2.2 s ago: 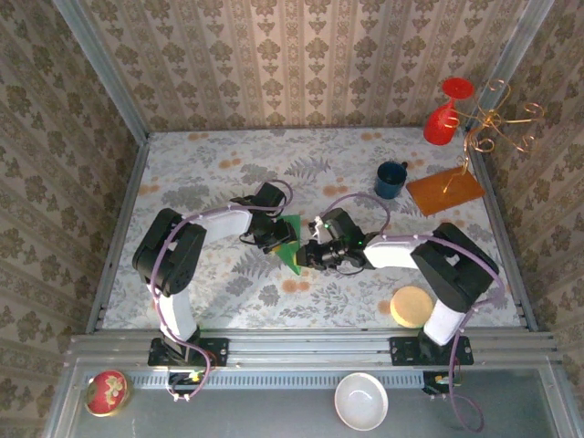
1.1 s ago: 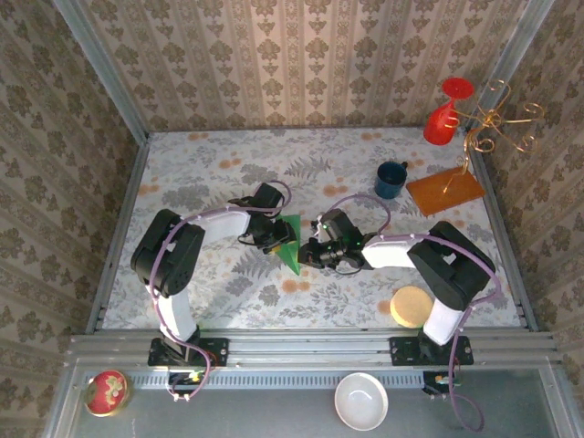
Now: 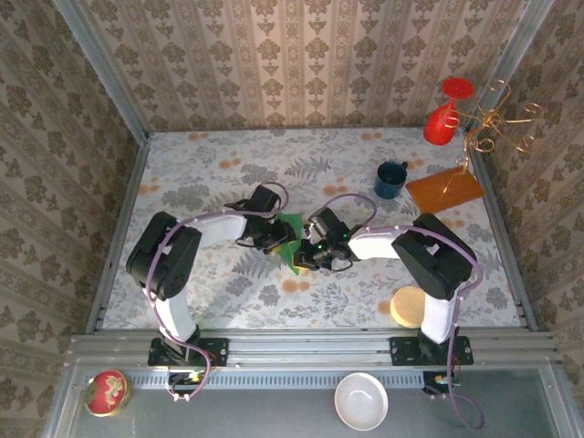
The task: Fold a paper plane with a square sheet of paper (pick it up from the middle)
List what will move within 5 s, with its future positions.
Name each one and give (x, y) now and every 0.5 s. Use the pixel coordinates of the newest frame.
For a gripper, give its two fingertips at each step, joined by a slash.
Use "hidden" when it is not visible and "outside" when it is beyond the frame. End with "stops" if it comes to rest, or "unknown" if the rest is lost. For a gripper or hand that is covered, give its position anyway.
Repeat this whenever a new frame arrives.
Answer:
robot's left gripper: (280, 250)/(292, 244) (265, 236)/(276, 229) (289, 243)/(293, 241) (292, 243)/(295, 241) (290, 243)/(293, 241) (290, 243)/(293, 242) (291, 244)/(293, 242) (290, 243)/(292, 242) (290, 243)/(293, 242) (294, 252)/(296, 251) (280, 239)/(283, 238)
robot's right gripper: (295, 264)/(296, 265) (303, 268)/(304, 268) (306, 269)/(307, 269) (306, 269)/(307, 269) (306, 269)/(307, 269) (306, 269)/(307, 269) (298, 255)/(300, 256) (300, 260)/(301, 260) stops

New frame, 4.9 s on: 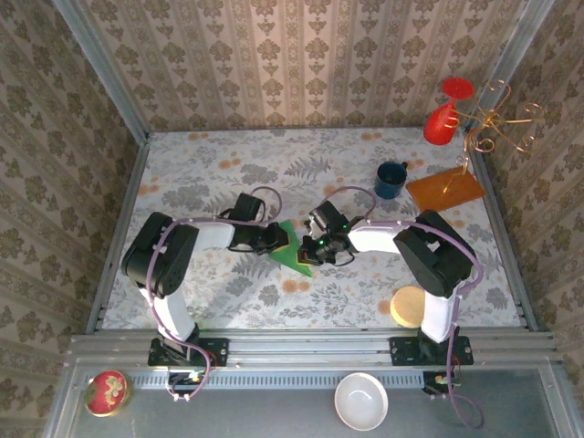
green paper sheet: (287, 246) (284, 245) (284, 245) (285, 245) (285, 245) (285, 245) (285, 245) (285, 245) (285, 245) (285, 240) (285, 229)
robot's left gripper: (286, 245)/(288, 243) (261, 225)/(263, 223) (272, 222)/(275, 221) (283, 240)/(286, 239) (283, 240)/(285, 240) (283, 241)/(285, 240) (283, 241)/(285, 240) (284, 240)/(286, 239) (265, 222)/(277, 216) (251, 236)/(264, 227) (251, 233)/(264, 224)
robot's right gripper: (302, 262)/(302, 262) (301, 260)/(302, 260) (301, 260)/(302, 260) (300, 259)/(301, 259) (292, 251)/(293, 251) (297, 258)/(298, 258) (308, 270)/(309, 270) (319, 274)/(321, 274) (297, 239)/(305, 241) (293, 241)/(299, 241) (294, 239)/(295, 240)

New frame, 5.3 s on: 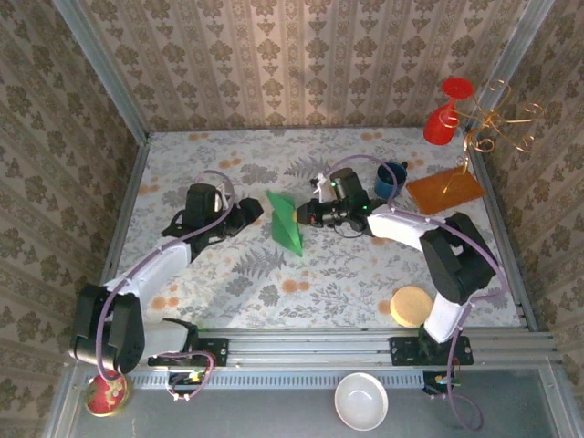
green paper sheet: (286, 223) (276, 203) (278, 200) (280, 198) (276, 198) (253, 210) (261, 220) (265, 224) (269, 228) stops
robot's left gripper: (250, 219)/(263, 210) (273, 210)/(282, 204) (279, 203)/(282, 201) (280, 204)/(280, 204) (278, 206)/(279, 207) (261, 220)/(262, 221) (264, 230)/(265, 231) (266, 232)/(271, 236) (290, 237)/(302, 240) (264, 235)/(281, 231) (260, 233)/(276, 228)
robot's right gripper: (294, 217)/(295, 217) (288, 198)/(288, 198) (288, 192)/(288, 192) (292, 191)/(296, 195) (321, 191)/(334, 195) (351, 194)/(365, 200) (353, 195)/(367, 201) (351, 199)/(365, 205) (352, 200)/(367, 208) (348, 201)/(363, 209) (342, 207)/(357, 215)

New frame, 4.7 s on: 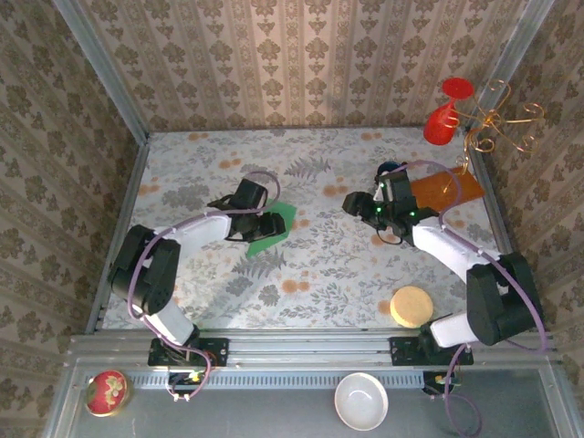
green paper sheet: (272, 226) (272, 226) (277, 229) (286, 233) (289, 235) (289, 235) (289, 235) (288, 235) (297, 230) (310, 228) (311, 228)
robot's left gripper: (265, 234)/(281, 229) (258, 234)/(273, 229) (260, 240)/(274, 234) (273, 249)/(284, 244) (273, 250)/(281, 243) (273, 249)/(281, 243) (273, 249)/(281, 243) (271, 251)/(280, 243) (274, 240)/(289, 239) (296, 242)/(309, 252) (300, 245)/(308, 252)
robot's right gripper: (347, 203)/(362, 211) (339, 211)/(354, 218) (324, 222)/(338, 230) (306, 246)/(319, 253) (302, 247)/(310, 253) (295, 241)/(302, 246) (296, 239)/(301, 243) (297, 237)/(298, 238) (305, 229)/(306, 229) (318, 230)/(318, 230) (320, 230)/(320, 230)

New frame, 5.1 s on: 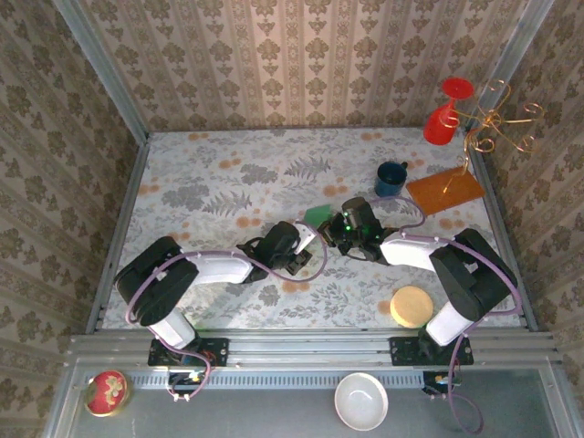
robot's right gripper: (319, 230)/(320, 230) (319, 229)/(325, 238) (332, 224)/(345, 238) (330, 231)/(345, 240) (318, 233)/(334, 239) (316, 233)/(333, 239) (315, 231)/(331, 237) (313, 231)/(329, 236) stops

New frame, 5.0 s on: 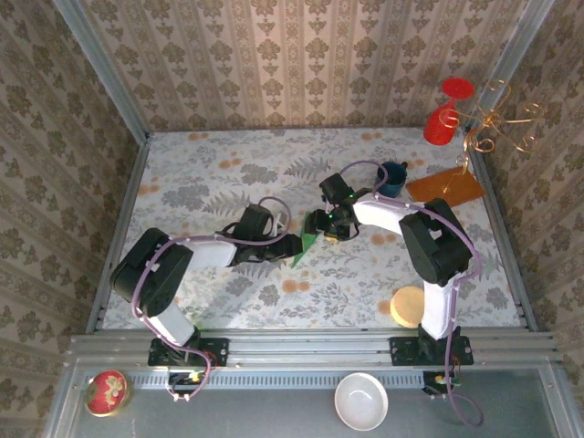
robot's right gripper: (310, 233)/(329, 236) (311, 233)/(329, 237) (311, 233)/(329, 237) (312, 233)/(329, 237) (313, 234)/(329, 237) (319, 234)/(337, 238) (309, 231)/(316, 233) (304, 233)/(309, 234) (308, 236)/(313, 237) stops

